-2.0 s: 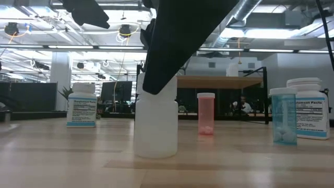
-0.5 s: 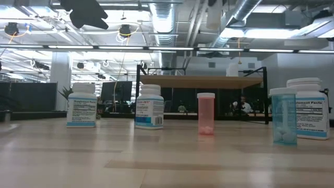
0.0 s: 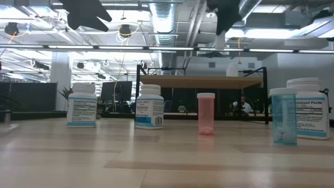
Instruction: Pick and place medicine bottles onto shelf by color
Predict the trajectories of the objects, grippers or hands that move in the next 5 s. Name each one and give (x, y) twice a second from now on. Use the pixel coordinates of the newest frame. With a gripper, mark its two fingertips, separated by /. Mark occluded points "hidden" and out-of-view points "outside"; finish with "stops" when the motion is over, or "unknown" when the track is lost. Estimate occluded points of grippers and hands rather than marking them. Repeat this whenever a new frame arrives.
plain white bottle: (220, 40) (222, 60) (221, 64) (221, 69) stops
robot's left gripper: (108, 30)/(111, 22) (110, 33)/(114, 26) (112, 38)/(117, 30) (112, 37)/(117, 30) (112, 37)/(117, 30) (112, 37)/(117, 30) (112, 37)/(117, 30) (112, 37)/(116, 30) (101, 47)/(102, 36) (80, 74)/(73, 66) (83, 104)/(73, 103)
robot's right gripper: (217, 36)/(219, 37) (218, 58)/(220, 59) (218, 65)/(219, 66) (218, 65)/(218, 67) (218, 68)/(219, 70) (218, 68)/(219, 70) (215, 63)/(217, 65) (227, 37)/(229, 42) (255, 4)/(257, 14) (265, 11)/(266, 22) (266, 10)/(267, 22)

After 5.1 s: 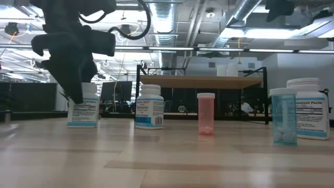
white supplement bottle with blue label: (83, 105) (92, 89) (128, 53) (152, 47) (156, 62) (157, 67) stops
robot's left gripper: (87, 105)/(79, 103) (86, 104)/(82, 102) (136, 43)/(135, 39) (152, 48)/(153, 46) (158, 63)/(157, 62) (156, 67)/(155, 66) (157, 67)/(156, 66) (160, 60)/(159, 60) (165, 27)/(165, 25) (152, 17)/(149, 7) (129, 14)/outside
robot's right gripper: (266, 10)/(267, 22) (266, 10)/(267, 22) (266, 10)/(267, 22) (266, 10)/(267, 22) (266, 10)/(267, 22) (266, 10)/(267, 22) (266, 10)/(267, 22) (266, 10)/(267, 22) (268, 10)/(269, 22) (288, 0)/(287, 14) outside

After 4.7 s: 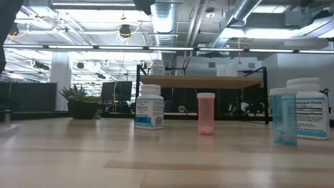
white supplement bottle with blue label: (307, 109) (307, 109) (307, 109) (307, 109) (307, 109) (262, 108) (217, 108) (204, 108) (190, 108) (183, 108) (175, 108)
robot's left gripper: (149, 14)/(143, 1) (115, 14)/outside (105, 10)/outside (94, 9)/outside (106, 11)/outside (108, 12)/outside (109, 13)/outside (112, 14)/outside (113, 15)/outside (113, 15)/outside (115, 15)/(104, 0)
robot's right gripper: outside/(305, 7) outside outside outside outside (295, 129)/(297, 130) (230, 113)/(232, 115) (229, 112)/(230, 114) (195, 122)/(197, 124) (189, 110)/(191, 112) (248, 60)/(249, 62)

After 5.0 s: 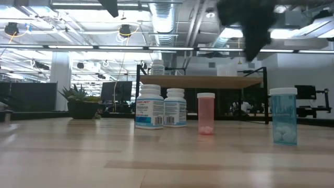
white melatonin bottle with blue label: (149, 107) (149, 107) (149, 107) (149, 107) (149, 107) (149, 107) (149, 107) (149, 107) (150, 89) (155, 59) (160, 54)
robot's left gripper: (115, 15)/(104, 0) (129, 17)/(124, 4) (150, 27)/(155, 15) (155, 55)/(156, 47) (156, 56)/(150, 49) (155, 81)/(141, 76) (156, 100)/(142, 100) (154, 104)/(144, 104) (151, 96)/(148, 94) (167, 45)/(166, 39) (155, 55)/(156, 52)
robot's right gripper: (248, 60)/(249, 62) (285, 57)/(285, 60) (273, 52)/(275, 62) (271, 67)/(273, 74) (270, 59)/(271, 70) (276, 42)/(275, 56) (277, 40)/(276, 54) stops

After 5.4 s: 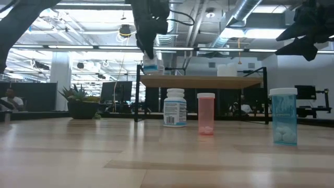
white melatonin bottle with blue label: (150, 60) (151, 65) (152, 66) (153, 66) (153, 66) (153, 66) (153, 66) (153, 66) (153, 66) hidden hidden
white supplement bottle with blue label: (175, 108) (175, 108) (175, 108) (175, 108) (175, 108) (175, 108) (175, 108) (175, 108) (175, 108) (175, 92) (174, 54)
robot's left gripper: (150, 61)/(151, 59) (151, 66)/(152, 65) (154, 58)/(155, 57) (159, 42)/(162, 38) (159, 35)/(162, 27) (164, 42)/(165, 30) (163, 75)/(175, 70) (163, 93)/(180, 88) (169, 101)/(187, 97) (173, 101)/(183, 99) (178, 54)/(184, 47)

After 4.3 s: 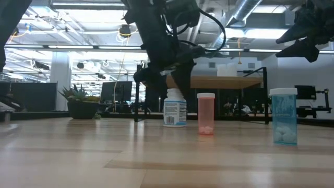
white supplement bottle with blue label: (175, 108) (174, 69) (174, 31) (168, 42) (162, 53) (156, 64) stops
robot's left gripper: (171, 103)/(187, 100) (174, 87)/(182, 84) (174, 30)/(178, 25) (162, 47)/(165, 44) (157, 59)/(158, 58) (157, 61)/(158, 60) (160, 61)/(161, 60) (164, 52)/(166, 51) (173, 31)/(176, 26) (166, 27)/(166, 19) (156, 43)/(149, 33)
robot's right gripper: (275, 43)/(276, 57) (275, 43)/(276, 57) (275, 43)/(276, 57) (275, 43)/(276, 57) (275, 43)/(276, 57) (275, 43)/(276, 57) (275, 43)/(276, 57) (275, 43)/(276, 57) (275, 43)/(276, 57) (275, 37)/(275, 54) outside/(265, 9)

